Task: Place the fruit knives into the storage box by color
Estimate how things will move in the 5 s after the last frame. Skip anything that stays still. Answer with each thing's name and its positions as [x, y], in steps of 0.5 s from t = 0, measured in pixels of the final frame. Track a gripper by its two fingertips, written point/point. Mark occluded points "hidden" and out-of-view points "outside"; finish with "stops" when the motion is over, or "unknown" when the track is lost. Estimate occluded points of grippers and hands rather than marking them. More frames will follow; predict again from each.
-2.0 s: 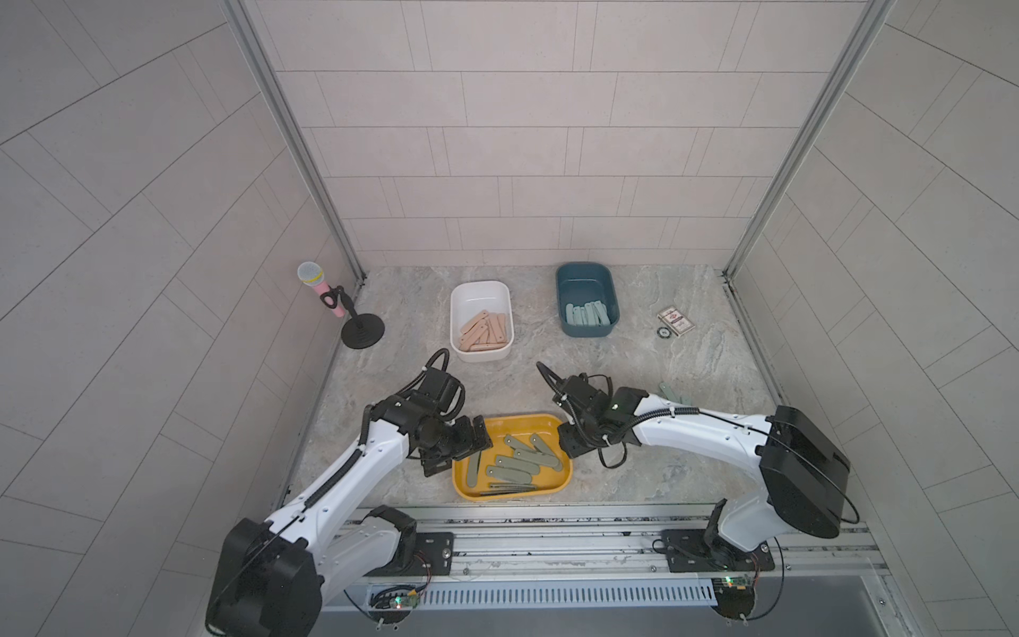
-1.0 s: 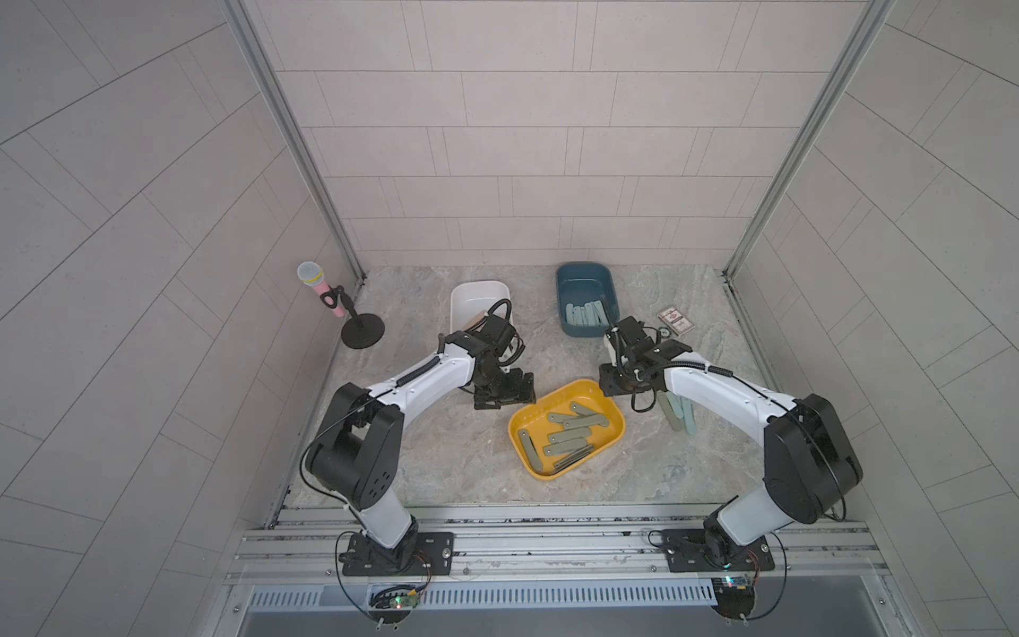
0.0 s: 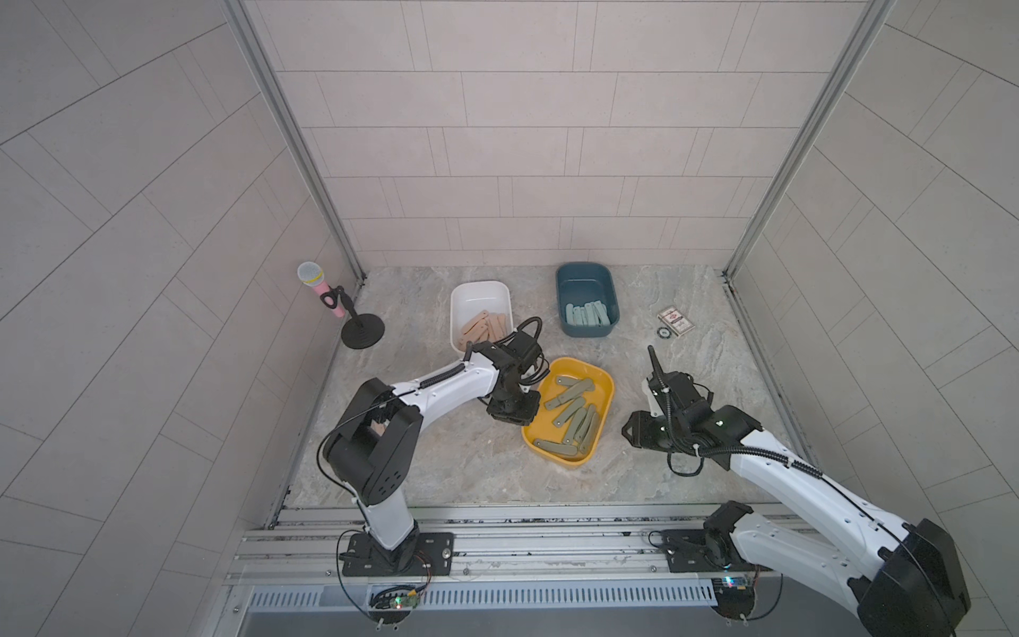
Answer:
yellow storage box: [568, 411] [554, 392] [547, 379] [544, 371] stops
left gripper: [513, 420]/[530, 422] [508, 416]/[524, 412] [503, 408]/[521, 403] [500, 403]/[521, 397] [490, 401]/[525, 392] [481, 400]/[528, 389] [478, 399]/[530, 388] [475, 399]/[528, 388] [473, 403]/[527, 390] [469, 391]/[523, 377] [465, 379]/[519, 363]
right gripper: [626, 433]/[645, 438] [645, 412]/[664, 416] [653, 417]/[673, 420] [657, 417]/[676, 419] [656, 416]/[675, 418] [654, 414]/[673, 416] [650, 410]/[668, 412] [644, 407]/[661, 408] [640, 417]/[656, 417] [617, 395]/[632, 395] [594, 373]/[608, 373]

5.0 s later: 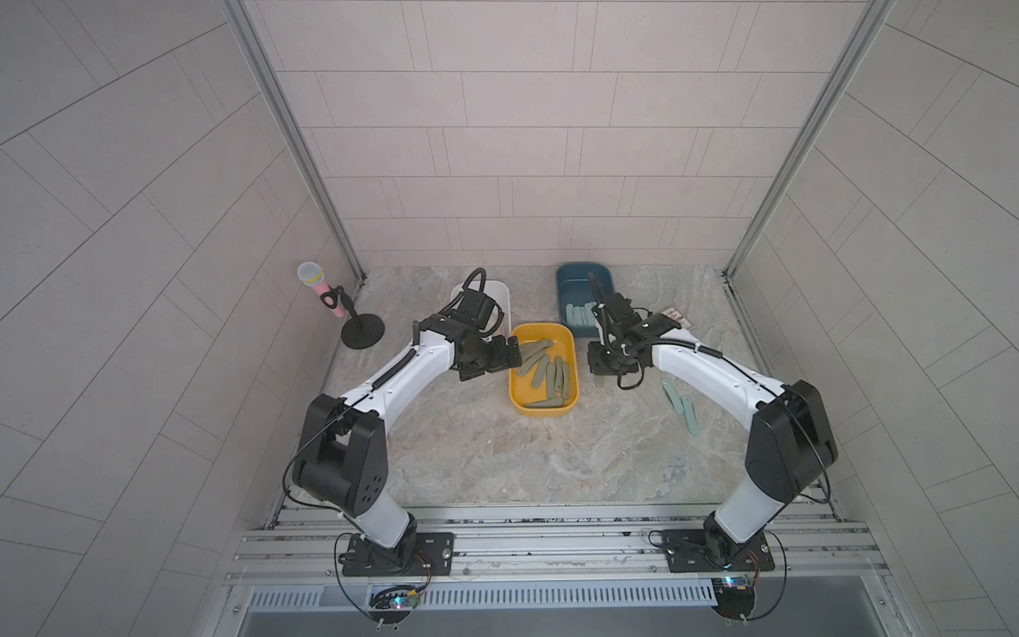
mint green fruit knife: [673, 398] [673, 398] [673, 398] [673, 398] [670, 400] [665, 397] [639, 366] [602, 314] stops
left gripper: [465, 379]/[519, 363] [462, 381]/[516, 365] [497, 392]/[554, 382] [562, 411]/[618, 412] [559, 407]/[615, 409] [550, 401]/[609, 400] [536, 387]/[593, 382] [512, 367]/[568, 356] [512, 368]/[568, 359] [519, 383]/[574, 380] [525, 398]/[580, 401]
right gripper: [594, 373]/[608, 373] [553, 381]/[565, 381] [613, 377]/[632, 379] [659, 387]/[680, 390] [659, 389]/[676, 391] [657, 386]/[669, 387] [631, 355]/[644, 356] [596, 303]/[610, 304] [596, 306]/[616, 308] [621, 326]/[642, 329] [646, 346]/[667, 350]

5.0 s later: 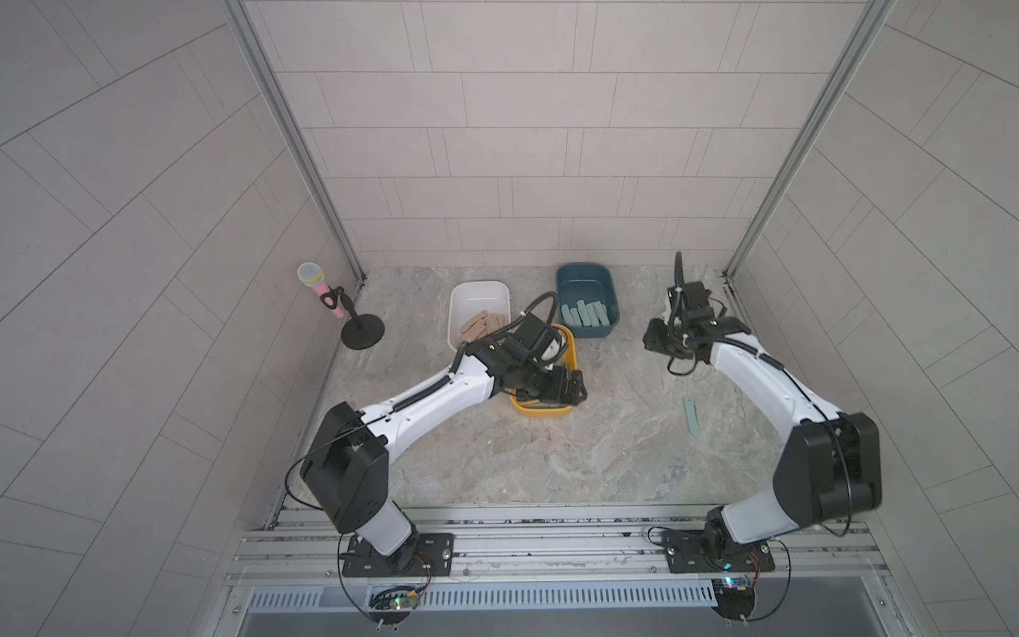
dark teal storage box: [588, 299] [588, 299] [588, 299] [588, 299] [588, 299] [588, 301] [596, 312] [605, 331] [615, 350] stops
mint green fruit knife: [689, 414] [692, 415] [691, 414] hidden hidden [594, 317] hidden hidden hidden hidden hidden
left gripper: [525, 398]/[580, 401] [537, 412]/[591, 421] [537, 414]/[593, 423] [533, 401]/[591, 404] [504, 357]/[558, 347] [466, 342]/[516, 330] [457, 369]/[506, 354] [443, 373]/[494, 355] [430, 361]/[478, 346] [437, 358]/[475, 344] [431, 352]/[473, 338]
right gripper: [646, 346]/[667, 350] [674, 400]/[695, 406] [683, 414]/[698, 419] [670, 394]/[683, 398] [606, 334]/[619, 336] [583, 317]/[602, 318] [594, 338]/[610, 339] [608, 360]/[624, 361] [618, 382]/[634, 382] stops

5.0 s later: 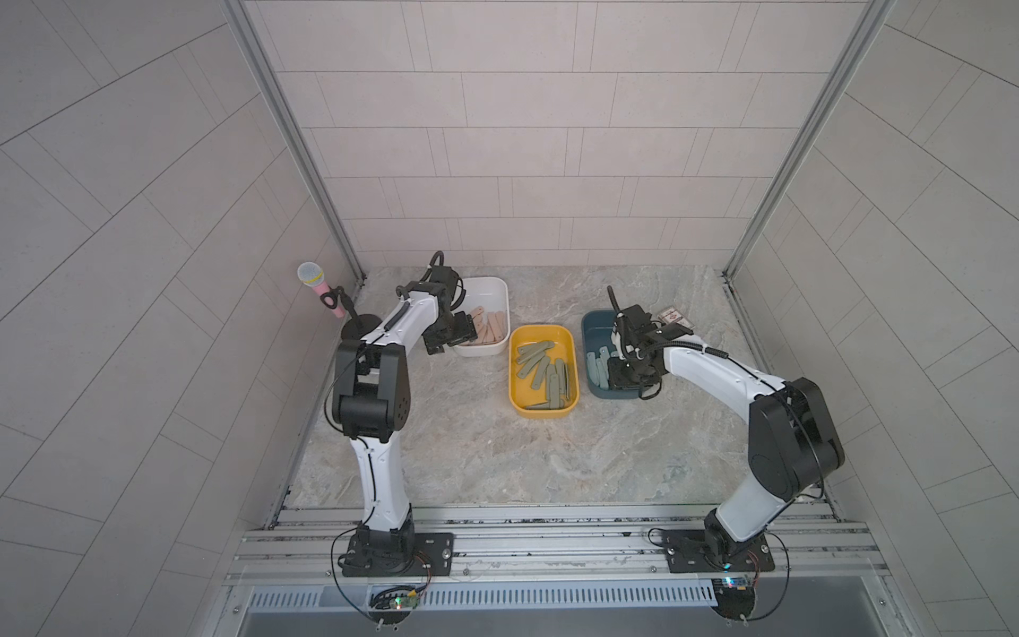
white storage box: [479, 315] [482, 319] [476, 344] [474, 357] stops
left gripper: [431, 352]/[473, 338] [441, 353]/[465, 344] [436, 381]/[457, 373] [431, 401]/[452, 392] [436, 403]/[459, 395] [425, 406]/[463, 393] [414, 407]/[453, 395] [405, 406]/[444, 395] [403, 397]/[441, 387] [404, 389]/[444, 379] [404, 389]/[444, 379]
right gripper: [611, 387]/[631, 387] [611, 387]/[631, 387] [613, 385]/[632, 385] [648, 361]/[664, 366] [640, 349]/[654, 354] [623, 350]/[640, 354] [657, 372]/[678, 375] [683, 391]/[707, 392] [673, 393]/[701, 395] [658, 385]/[688, 390] [653, 385]/[685, 390]

